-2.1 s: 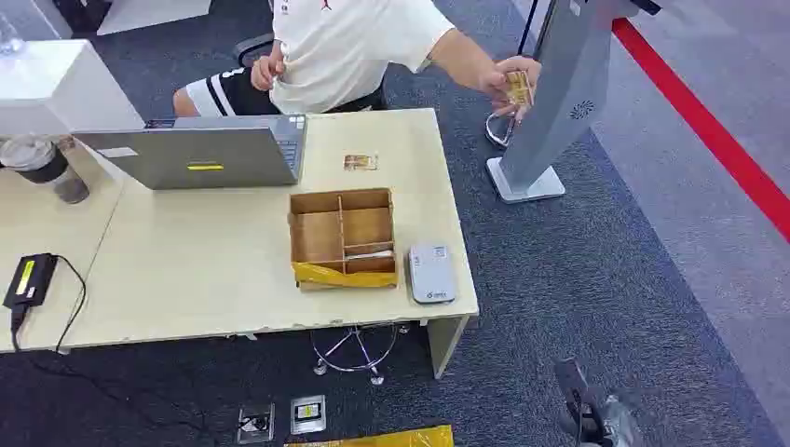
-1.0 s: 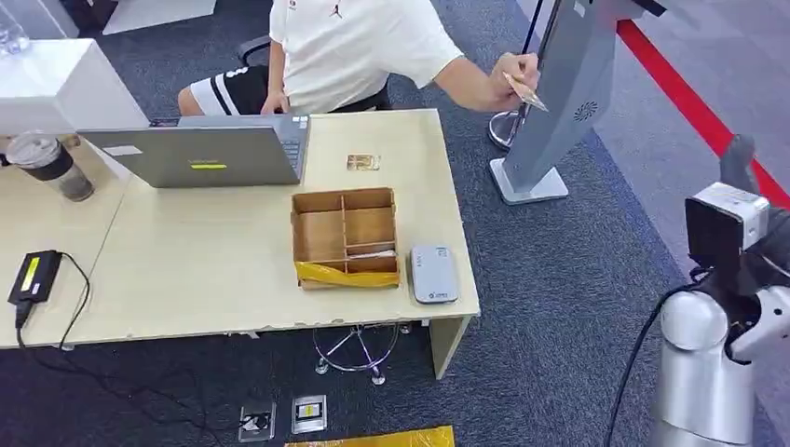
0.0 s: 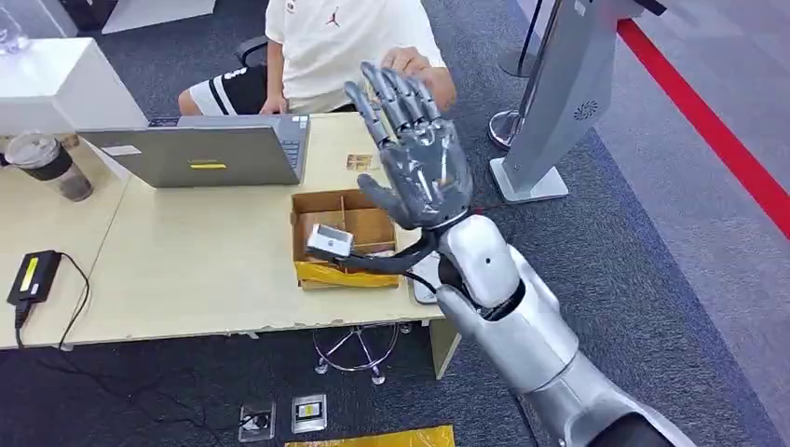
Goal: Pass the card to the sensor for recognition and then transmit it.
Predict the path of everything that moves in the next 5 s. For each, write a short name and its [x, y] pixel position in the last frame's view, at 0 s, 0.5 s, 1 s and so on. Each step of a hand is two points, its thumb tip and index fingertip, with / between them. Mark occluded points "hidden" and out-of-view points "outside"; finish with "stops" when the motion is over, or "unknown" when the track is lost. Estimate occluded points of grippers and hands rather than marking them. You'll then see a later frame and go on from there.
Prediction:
yellow printed card: [395, 94] [337, 198] [351, 207] [359, 190] [387, 196] [422, 202] [425, 220] [411, 251] [415, 260] [422, 263] [434, 258]
robot hand: [362, 180]/[349, 86] [347, 220]/[314, 140] [350, 215]/[323, 149] [356, 198]/[352, 178] [391, 201]/[387, 184] [418, 206]/[417, 193] [426, 223]/[423, 214] [416, 253]/[413, 243] [421, 262]/[419, 252] [430, 265]/[428, 254] [442, 262]/[442, 251]
human hand on the right: [386, 77]/[400, 77] [351, 186]/[358, 201] [358, 194]/[369, 204] [348, 157]/[353, 162] [337, 114]/[329, 106] [379, 164]/[377, 161] [379, 172]/[378, 179] [378, 174]/[378, 183] [378, 182]/[373, 190] [379, 191]/[368, 198] [384, 193]/[391, 198]

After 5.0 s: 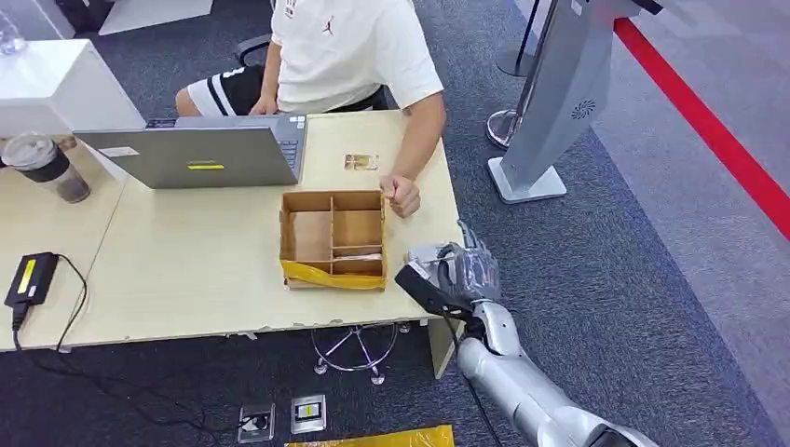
yellow printed card: [434, 258] [447, 247] [480, 152] hidden [363, 167] [350, 149] [352, 153] [358, 164] stops
robot hand: [442, 262]/[442, 251] [448, 251]/[447, 240] [483, 162]/[483, 147] [395, 124]/[391, 104] [365, 151]/[358, 132] [380, 185]/[375, 134] [446, 203]/[452, 135] [481, 218]/[504, 143] [412, 247]/[431, 162] [361, 276]/[364, 193] [354, 297]/[342, 217]
human hand on the right: [384, 193]/[391, 198] [390, 190]/[401, 201] [442, 127]/[406, 170] [392, 138]/[349, 171] [367, 152]/[334, 175] [354, 141]/[335, 154] [356, 149]/[355, 162] [366, 183]/[369, 196] [379, 192]/[382, 206] stops

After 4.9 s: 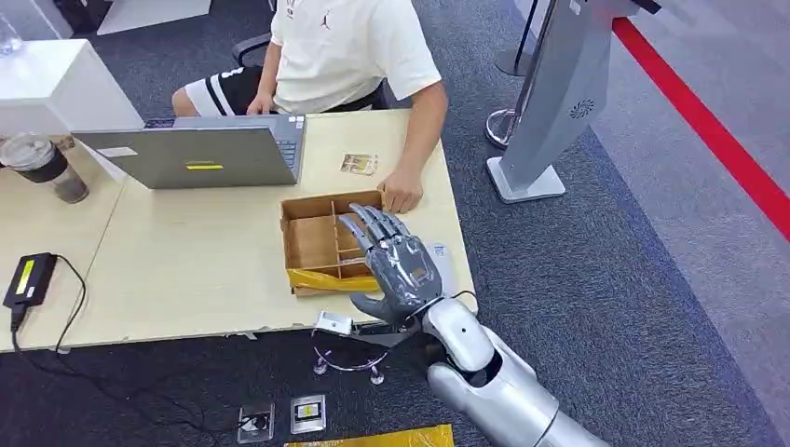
yellow printed card: [363, 259] [363, 259] hidden hidden [363, 259] [363, 260] [363, 263] [361, 268] [358, 265] [341, 256] [300, 238]
robot hand: [353, 298]/[342, 217] [358, 293]/[343, 217] [354, 297]/[337, 226] [352, 299]/[333, 232] [358, 285]/[343, 232] [363, 276]/[355, 251] [362, 275]/[357, 254] [362, 275]/[356, 256] [357, 273]/[353, 254] [341, 263]/[337, 245] [299, 245]/[291, 225]
human hand on the right: [380, 189]/[386, 207] [380, 188]/[386, 207] [380, 188]/[386, 207] [380, 188]/[386, 207] [380, 188]/[386, 207] [380, 188]/[386, 207] [380, 188]/[386, 207] [379, 190]/[386, 207] [377, 198]/[384, 206] [376, 194]/[379, 205] [373, 175]/[354, 196]

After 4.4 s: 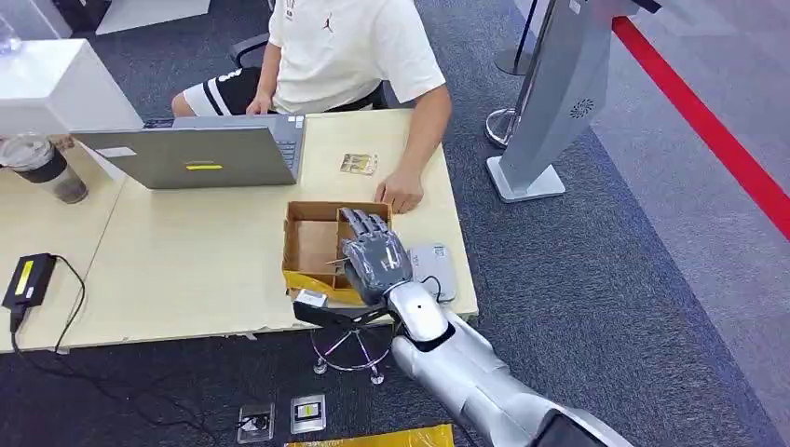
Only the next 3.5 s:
yellow printed card: [349, 259] [309, 242] [268, 224] [227, 206] [293, 181] [335, 147] [353, 128] [364, 159]
robot hand: [349, 267]/[346, 249] [308, 249]/[300, 229] [266, 230]/[255, 209] [225, 212]/[210, 189] [287, 196]/[274, 171] [338, 180]/[317, 127] [416, 149]/[423, 59] [564, 138]/[647, 35]
human hand on the right: [377, 198]/[384, 206] [373, 179]/[359, 198] [370, 160]/[334, 190] [367, 141]/[309, 182] [362, 157]/[325, 180] [348, 148]/[330, 163] [361, 132]/[346, 143] [380, 162]/[379, 170]
human hand on the left: [272, 106]/[262, 115] [272, 106]/[262, 115] [273, 106]/[263, 115] [274, 106]/[264, 115] [273, 106]/[263, 115] [273, 106]/[263, 115] [273, 107]/[261, 116] [264, 110]/[244, 119]

